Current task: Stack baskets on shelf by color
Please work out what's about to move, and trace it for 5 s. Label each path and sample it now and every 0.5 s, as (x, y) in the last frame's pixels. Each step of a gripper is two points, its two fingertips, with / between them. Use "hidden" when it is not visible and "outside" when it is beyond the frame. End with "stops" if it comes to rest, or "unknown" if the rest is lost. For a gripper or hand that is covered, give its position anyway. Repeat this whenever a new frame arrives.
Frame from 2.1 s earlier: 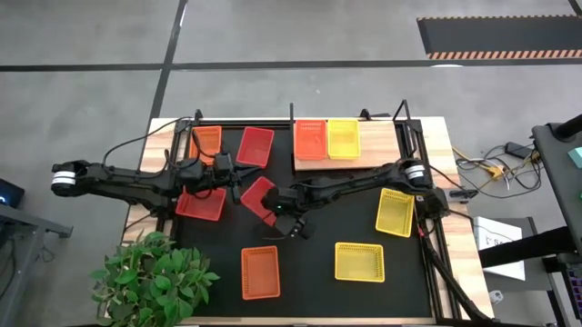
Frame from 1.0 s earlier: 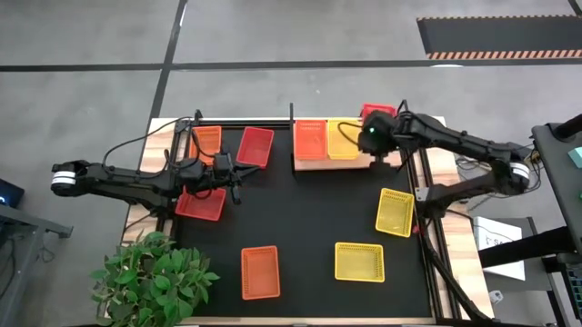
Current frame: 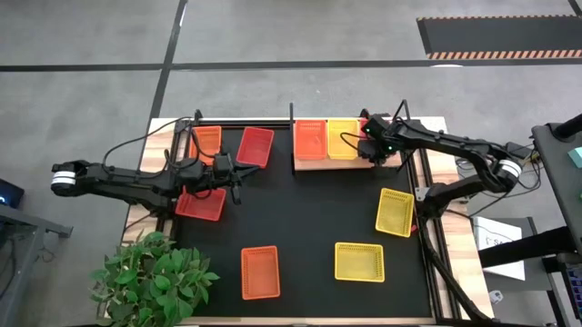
yellow plastic basket: (395, 213) (395, 213) (395, 213) (395, 213) (395, 213) (395, 213) (395, 213) (379, 200) (356, 177) (344, 133) (343, 130)
right gripper: (371, 149)/(371, 153) (369, 145)/(371, 155) (366, 144)/(367, 158) (371, 170)/(372, 185) (377, 197)/(379, 209) (377, 207)/(381, 215) (377, 218)/(383, 221) (365, 208)/(368, 208) (342, 187)/(346, 188) (328, 140)/(332, 141) (327, 137)/(330, 138)

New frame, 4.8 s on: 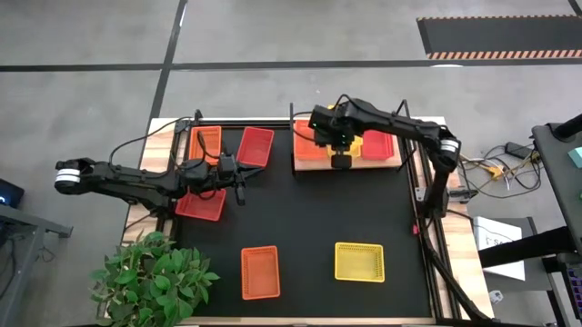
yellow plastic basket: (344, 128) (343, 133) (342, 137) stops
right gripper: (327, 134)/(331, 135) (326, 140)/(330, 141) (325, 144)/(330, 145) (322, 145)/(329, 146) (316, 143)/(325, 146) (306, 146)/(316, 152) (310, 150)/(318, 155) (324, 162)/(326, 173) (338, 175)/(334, 190) (345, 181)/(339, 199) (347, 184)/(341, 201)

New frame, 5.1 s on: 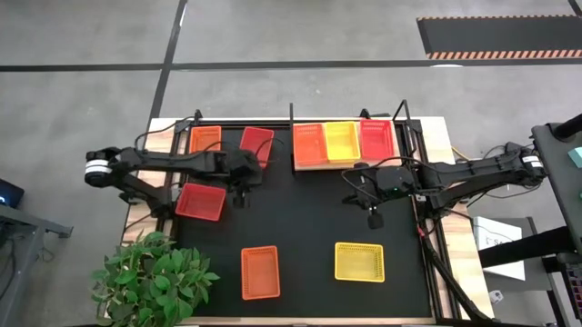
red plastic basket: (255, 147) (256, 147) (254, 160) (270, 184) (280, 194) (282, 195) (282, 195) (282, 195) (281, 195) (285, 196) (305, 189)
left gripper: (269, 161)/(265, 174) (260, 154)/(259, 163) (258, 169)/(258, 173) (275, 192)/(275, 196) (284, 201)/(285, 207) (283, 196)/(284, 209) (281, 196)/(281, 211) (275, 197)/(274, 212) (269, 196)/(266, 212) stops
right gripper: (347, 184)/(342, 202) (347, 185)/(342, 203) (347, 186)/(342, 203) (346, 187)/(342, 204) (344, 188)/(341, 206) (334, 192)/(331, 211) (312, 197)/(309, 215) (294, 199)/(292, 215) (284, 201)/(284, 213) (291, 205)/(291, 210) (314, 198)/(314, 202)

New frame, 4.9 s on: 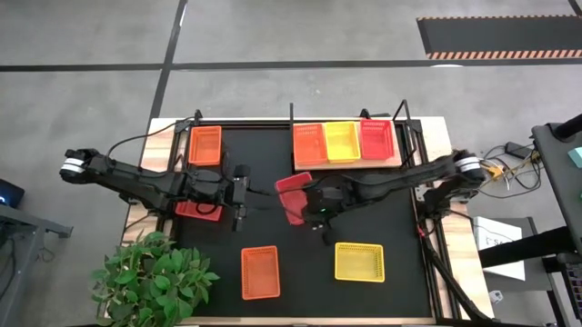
red plastic basket: (297, 197) (336, 158) (364, 137) (375, 132) (376, 132) stops
right gripper: (306, 205)/(306, 210) (346, 168)/(346, 172) (370, 149)/(371, 153) (379, 144)/(380, 148) (380, 145)/(381, 148) (379, 145)/(381, 152) (374, 142)/(377, 153) (371, 141)/(377, 154) (371, 142)/(377, 154) (370, 138)/(376, 152) (370, 136)/(376, 150)

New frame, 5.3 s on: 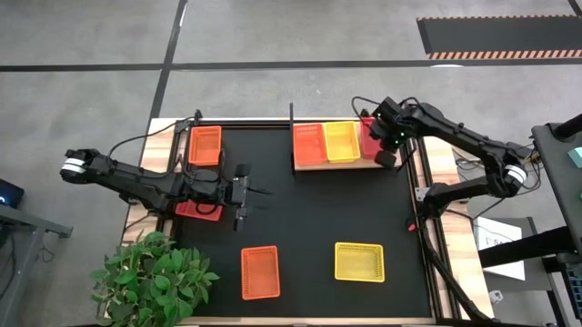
red plastic basket: (200, 202) (200, 202) (200, 202) (200, 202) (200, 202) (200, 202) (221, 199) (266, 199) (286, 201) stops
left gripper: (274, 193)/(271, 208) (275, 194)/(272, 209) (276, 193)/(274, 207) (262, 193)/(261, 207) (237, 195)/(234, 210) (216, 200)/(212, 212) (233, 202)/(231, 206) (270, 207)/(270, 211) (285, 212)/(285, 217) (287, 208)/(286, 218) (286, 203)/(284, 217)
right gripper: (370, 135)/(376, 149) (364, 148)/(366, 164) (356, 182)/(356, 200) (352, 203)/(350, 222) (352, 210)/(347, 228) (352, 208)/(347, 226) (351, 206)/(347, 224) (348, 205)/(345, 224) (345, 213)/(343, 227) (331, 218)/(330, 229) (310, 217)/(310, 230)

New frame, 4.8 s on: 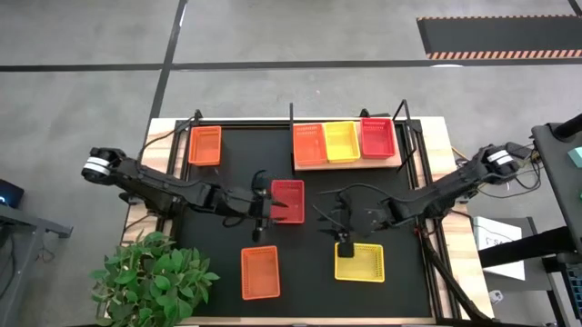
left gripper: (288, 205)/(286, 219) (282, 199)/(280, 214) (276, 193)/(275, 211) stops
right gripper: (318, 219)/(318, 231) (298, 215)/(298, 228) (281, 213)/(281, 226) (281, 213)/(282, 224) (282, 213)/(283, 222) (278, 212)/(279, 222) (277, 211)/(278, 222) (281, 212)/(282, 221) (281, 208)/(282, 223) (281, 199)/(281, 213) (286, 202)/(286, 208)

